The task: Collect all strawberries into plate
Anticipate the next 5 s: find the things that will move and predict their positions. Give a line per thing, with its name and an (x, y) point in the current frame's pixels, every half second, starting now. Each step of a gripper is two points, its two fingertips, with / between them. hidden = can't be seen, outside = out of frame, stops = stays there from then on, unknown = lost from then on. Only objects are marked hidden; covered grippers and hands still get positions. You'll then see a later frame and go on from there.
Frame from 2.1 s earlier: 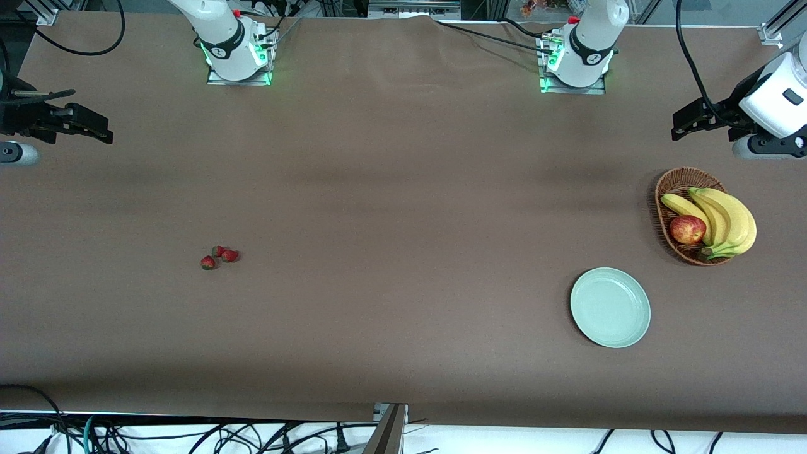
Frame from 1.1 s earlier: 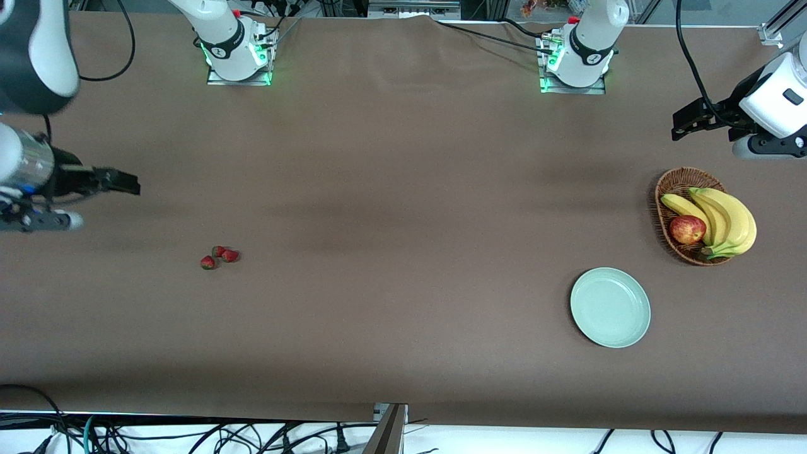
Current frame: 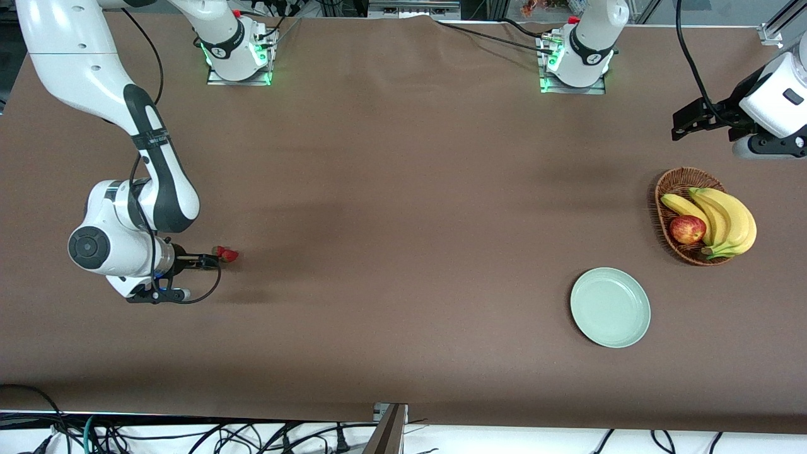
red strawberry: (208, 262) (208, 262) (208, 262) (208, 262) hidden hidden hidden hidden (449, 235) (453, 242) (462, 246)
robot's left gripper: (675, 135)/(727, 135) (675, 135)/(727, 135) (675, 135)/(727, 135) (675, 135)/(727, 135) (675, 135)/(727, 135) (675, 135)/(727, 135) (675, 135)/(727, 135) (675, 135)/(727, 135) (675, 135)/(727, 135) (667, 136)/(718, 137) (580, 169)/(623, 176)
robot's right gripper: (179, 266)/(213, 265) (182, 270)/(215, 270) (187, 268)/(216, 267) (194, 265)/(214, 265) (198, 269)/(209, 269) (265, 268)/(277, 268) (382, 242)/(393, 244) (437, 231)/(448, 232) (436, 226)/(459, 228) (365, 266)/(399, 269) (254, 271)/(290, 267)

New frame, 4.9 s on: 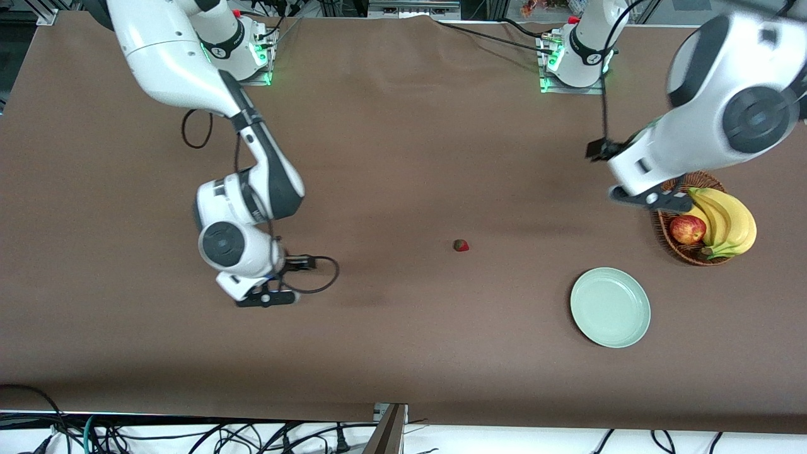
red strawberry: (462, 246) (462, 246) hidden hidden hidden hidden hidden hidden hidden hidden (595, 286)
red strawberry: hidden hidden hidden hidden (230, 256) (250, 258) (270, 260) (331, 252) (416, 237) hidden hidden
robot's left gripper: (595, 156)/(640, 164) (500, 214)/(538, 212) (457, 235)/(492, 236) (446, 242)/(479, 245) (446, 241)/(475, 244) (458, 242)/(471, 244) (534, 252)/(547, 257) (601, 269)/(612, 278) (592, 270)/(610, 288) (581, 255)/(607, 280) (540, 247)/(571, 262)
robot's right gripper: (272, 270)/(307, 268) (220, 272)/(254, 263) (212, 274)/(243, 258) (206, 266)/(236, 248) (211, 266)/(237, 250) (221, 262)/(233, 255) (247, 267)/(259, 261) (325, 252)/(338, 251) (404, 238)/(418, 240) (447, 222)/(460, 223) (429, 232)/(459, 235)

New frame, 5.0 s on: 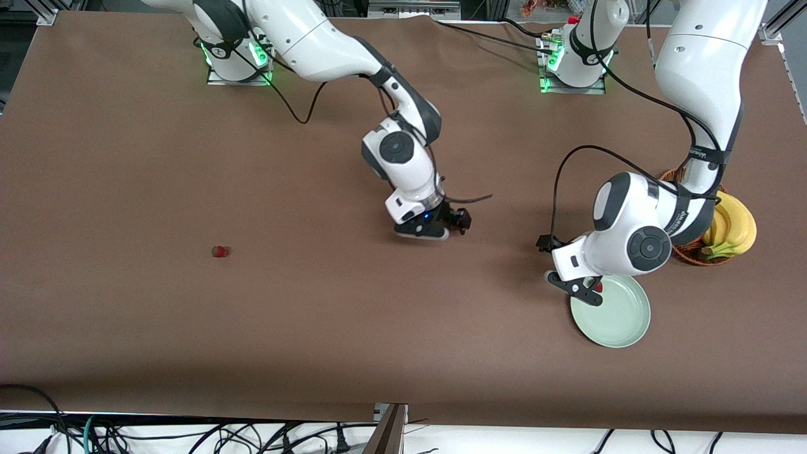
red strawberry: (219, 251) hidden hidden hidden hidden (216, 257) (255, 260) (343, 253) (419, 240) (442, 233) (444, 232)
robot's left gripper: (541, 247)/(572, 263) (501, 241)/(535, 245) (447, 228)/(476, 217) (443, 228)/(471, 215) (449, 225)/(464, 219) (454, 227)/(465, 222) (503, 232)/(515, 230) (552, 244)/(564, 247) (608, 265)/(618, 275) (604, 277)/(616, 293) (597, 265)/(620, 294)
robot's right gripper: (432, 231)/(461, 234) (327, 265)/(361, 265) (229, 263)/(264, 261) (204, 259)/(238, 255) (199, 253)/(229, 249) (207, 253)/(219, 251) (243, 262)/(256, 260) (345, 247)/(357, 250) (422, 237)/(433, 240) (440, 229)/(452, 231) (411, 240)/(441, 244)

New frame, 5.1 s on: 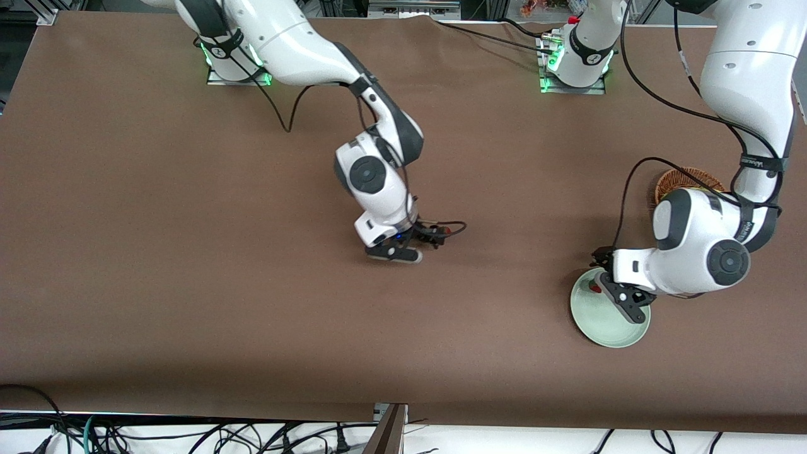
red strawberry: (444, 232) (444, 232) (444, 232) hidden hidden hidden hidden hidden hidden hidden (590, 306)
robot's left gripper: (593, 264)/(616, 292) (521, 251)/(551, 268) (451, 237)/(484, 234) (434, 237)/(462, 223) (436, 230)/(453, 223) (452, 235)/(462, 231) (520, 250)/(532, 251) (591, 269)/(601, 277) (591, 288)/(605, 303) (597, 274)/(623, 303) (644, 219)/(687, 241)
robot's right gripper: (403, 242)/(435, 246) (310, 255)/(347, 258) (173, 233)/(216, 232) (96, 172)/(146, 171) (78, 147)/(129, 147) (53, 134)/(107, 136) stops

